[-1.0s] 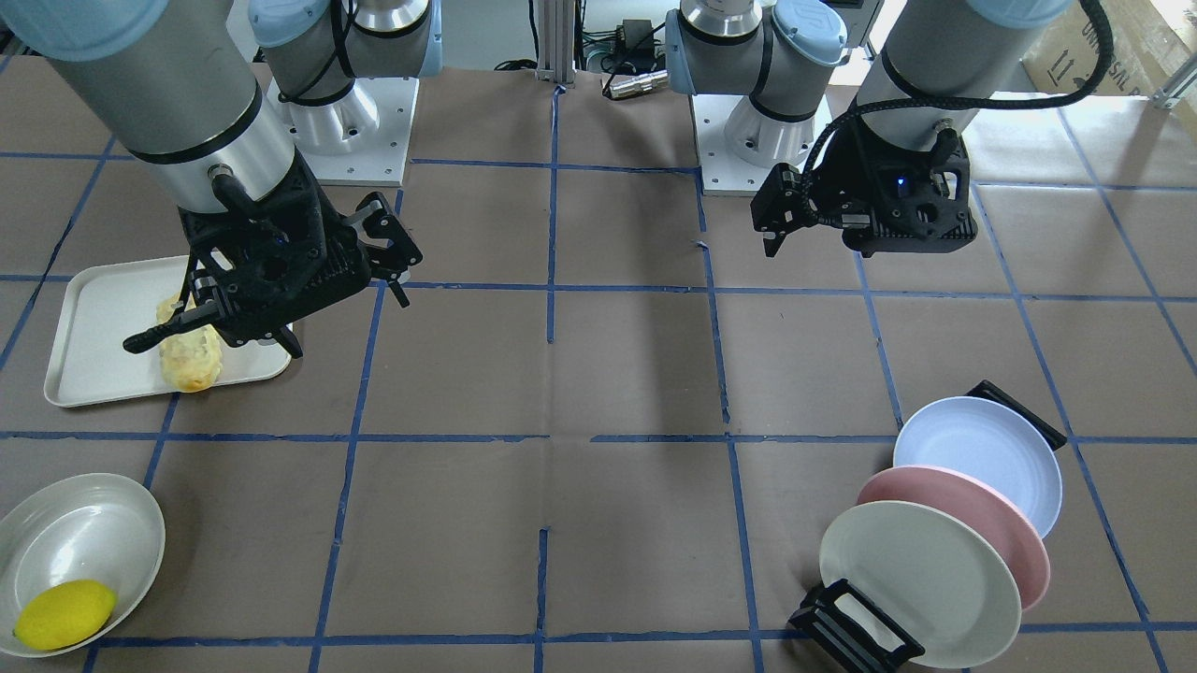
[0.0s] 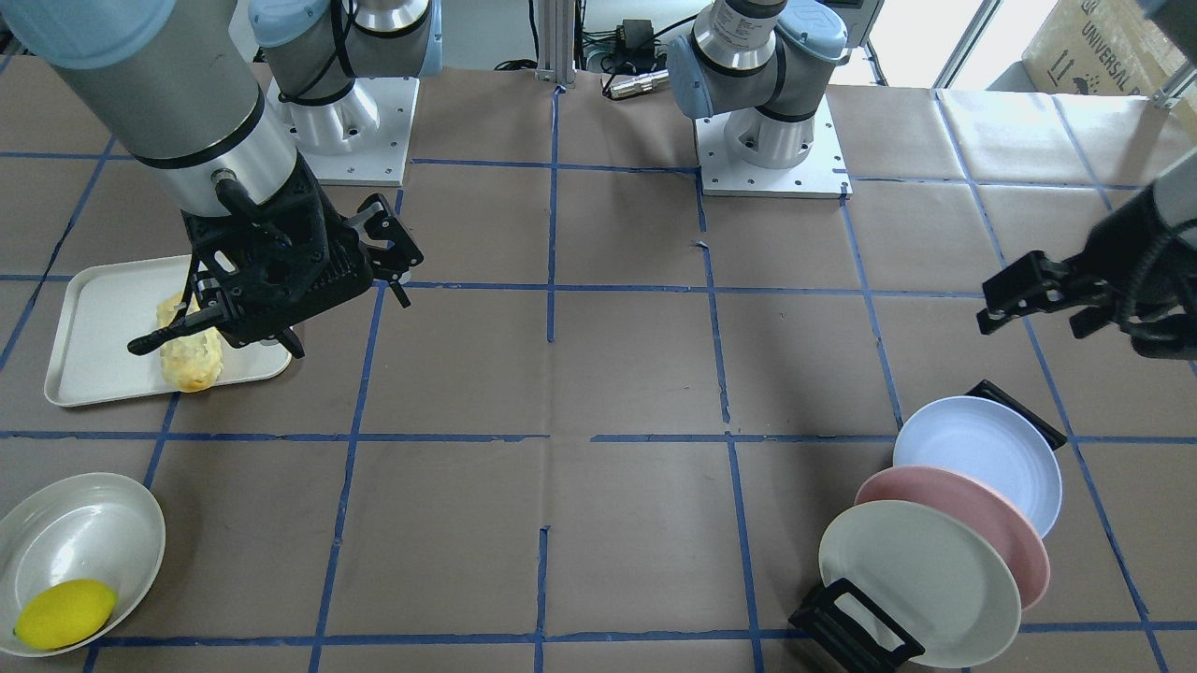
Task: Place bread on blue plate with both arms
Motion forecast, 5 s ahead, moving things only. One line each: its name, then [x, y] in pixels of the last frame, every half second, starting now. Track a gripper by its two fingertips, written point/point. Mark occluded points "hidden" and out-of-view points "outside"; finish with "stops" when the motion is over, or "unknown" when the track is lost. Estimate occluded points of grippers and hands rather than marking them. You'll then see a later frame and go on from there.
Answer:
yellow bread: [187, 342] [187, 342] [187, 342] [187, 342] [187, 342] [187, 342] [187, 342] [190, 341] [227, 310] [282, 264] [367, 254]
blue plate: [976, 471] [976, 471] [976, 471] [980, 472] [985, 472] [994, 471] [1017, 459] [1051, 406] [960, 355] [808, 305] [637, 361]
robot's left gripper: [1068, 329]/[982, 325] [1133, 407]/[1073, 398] [1102, 468]/[1054, 460] [1050, 478]/[1012, 471] [1024, 473]/[1010, 470] [1050, 474]/[1044, 473] [1084, 459]/[1078, 458] [1131, 414]/[1124, 412] [1085, 332]/[1078, 330] [880, 299]/[872, 297] [688, 362]/[681, 360]
robot's right gripper: [402, 304]/[305, 349] [405, 306]/[309, 352] [424, 320]/[332, 366] [343, 316]/[258, 360] [234, 356]/[156, 397] [220, 358]/[154, 397] [218, 347]/[156, 381] [204, 353]/[175, 366] [205, 335]/[196, 338] [281, 287]/[273, 289] [371, 265]/[363, 267]

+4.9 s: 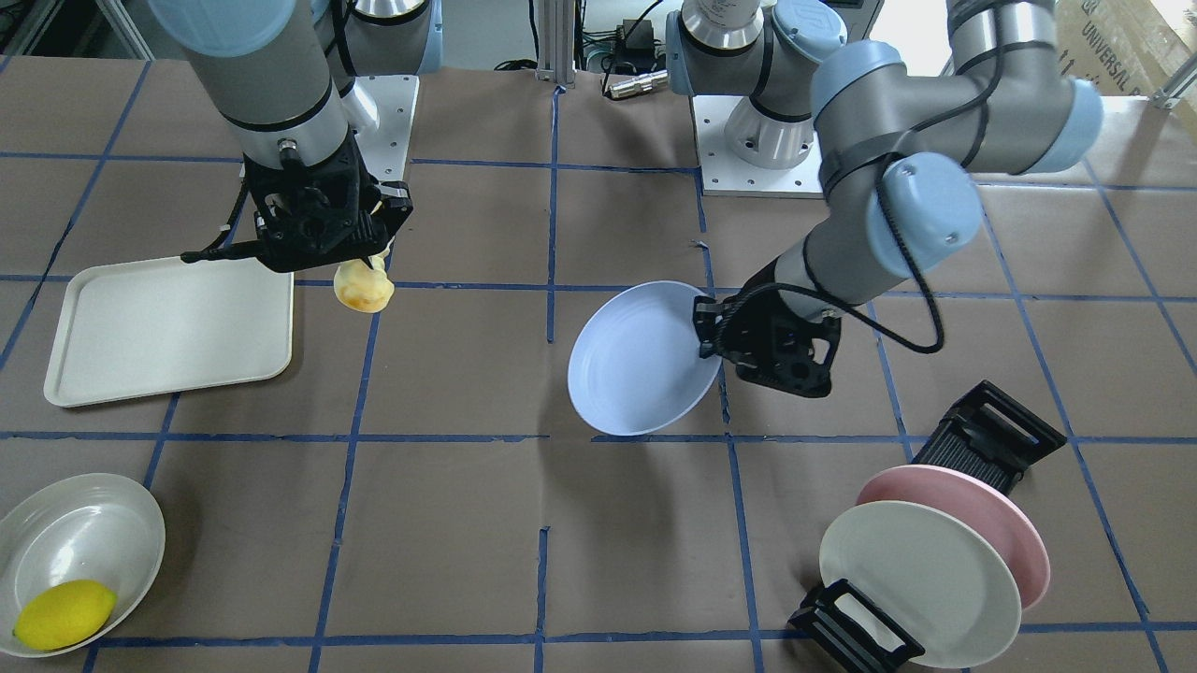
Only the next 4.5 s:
yellow bread: [365, 250] [379, 274] [393, 297] [462, 367] [505, 418] [519, 447] [503, 450] stops
blue plate: [643, 357] [598, 381] [552, 405] [541, 411] stops
robot's left gripper: [709, 353]/[702, 351] [620, 383]/[613, 381] [609, 390]/[599, 387] [684, 397]/[638, 388] [819, 316]/[742, 314] [873, 252]/[787, 253] [881, 234]/[792, 235] [876, 228]/[789, 228] [884, 224]/[795, 226] [898, 228]/[807, 232]
robot's right gripper: [367, 266]/[358, 268] [380, 267]/[371, 269] [391, 298]/[383, 300] [459, 377]/[452, 380] [520, 436]/[513, 438] [548, 445]/[510, 459] [546, 419]/[472, 446] [467, 360]/[384, 388] [380, 281]/[290, 303] [365, 251]/[271, 271]

